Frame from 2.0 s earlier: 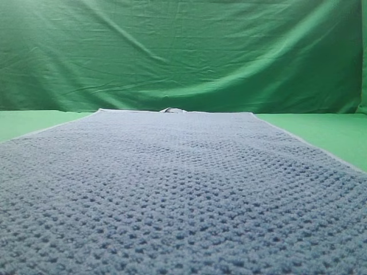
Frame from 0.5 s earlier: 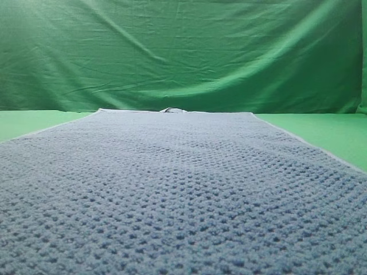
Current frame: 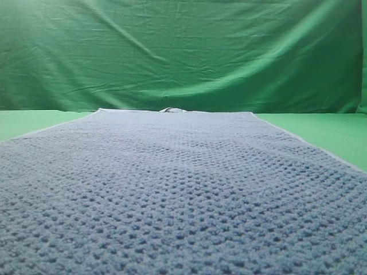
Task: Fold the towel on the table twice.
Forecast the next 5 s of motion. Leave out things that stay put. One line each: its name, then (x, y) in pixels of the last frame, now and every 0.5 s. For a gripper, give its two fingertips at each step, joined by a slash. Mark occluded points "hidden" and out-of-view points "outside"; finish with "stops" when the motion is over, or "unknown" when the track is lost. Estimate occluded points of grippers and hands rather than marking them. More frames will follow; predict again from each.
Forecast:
left gripper: outside outside outside outside outside (14, 98)/(24, 95) (14, 110)/(31, 108) (4, 128)/(48, 125) (3, 135)/(54, 131) (29, 135)/(54, 133) (44, 130)/(54, 130)
right gripper: outside outside outside outside outside (284, 96)/(292, 97) (271, 111)/(292, 112) (256, 127)/(299, 130) (250, 133)/(298, 135) (259, 134)/(281, 135) (263, 129)/(272, 130)

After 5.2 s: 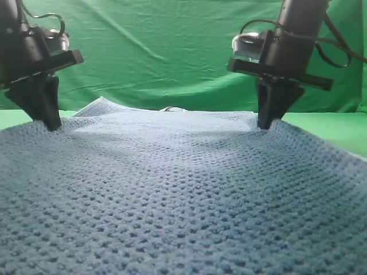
blue knitted towel: (182, 188) (178, 138) (175, 89) (172, 58) (172, 60) (171, 62) (172, 62) (181, 67) (182, 82) (183, 97) (183, 110)
left gripper: (46, 128)/(55, 128) outside outside outside outside outside outside outside outside outside (28, 63)/(36, 59)

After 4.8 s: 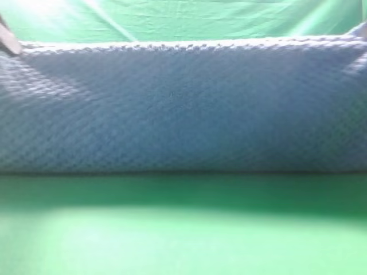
blue knitted towel: (183, 105) (183, 117) (182, 125) (182, 132) (181, 135) stops
left gripper: (11, 55)/(19, 51) (53, 74)/(60, 71) (68, 83)/(78, 78) (53, 64)/(79, 49) (51, 37)/(73, 21) outside outside outside outside outside outside
right gripper: outside (300, 73)/(307, 74) (288, 79)/(299, 80) (284, 46)/(313, 49) (289, 15)/(321, 19) outside outside outside outside outside outside

